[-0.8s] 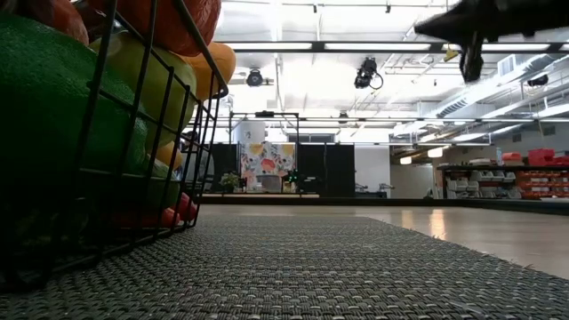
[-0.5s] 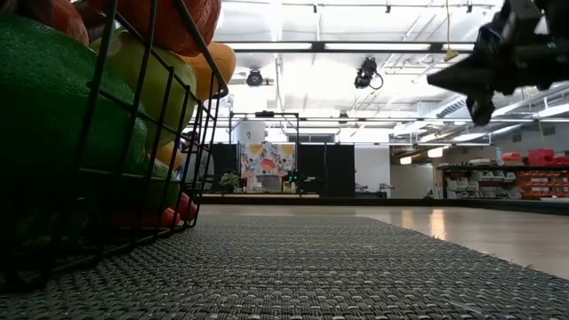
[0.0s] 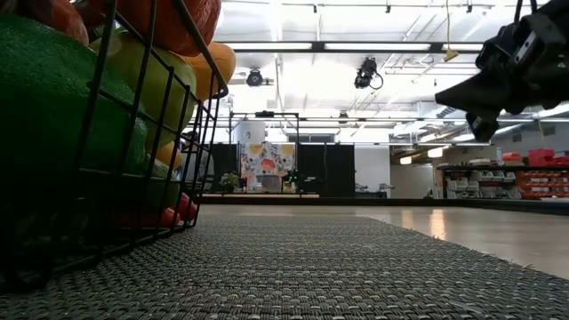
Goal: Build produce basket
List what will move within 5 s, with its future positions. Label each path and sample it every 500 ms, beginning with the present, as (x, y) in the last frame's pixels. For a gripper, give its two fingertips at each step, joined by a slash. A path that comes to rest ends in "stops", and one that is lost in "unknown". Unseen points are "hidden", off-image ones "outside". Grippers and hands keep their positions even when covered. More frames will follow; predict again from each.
robot's right gripper: (435, 100)/(435, 100) (429, 115)/(429, 116) (428, 114)/(428, 115) (432, 95)/(431, 95) (435, 99)/(435, 100) (435, 93)/(435, 94) stops

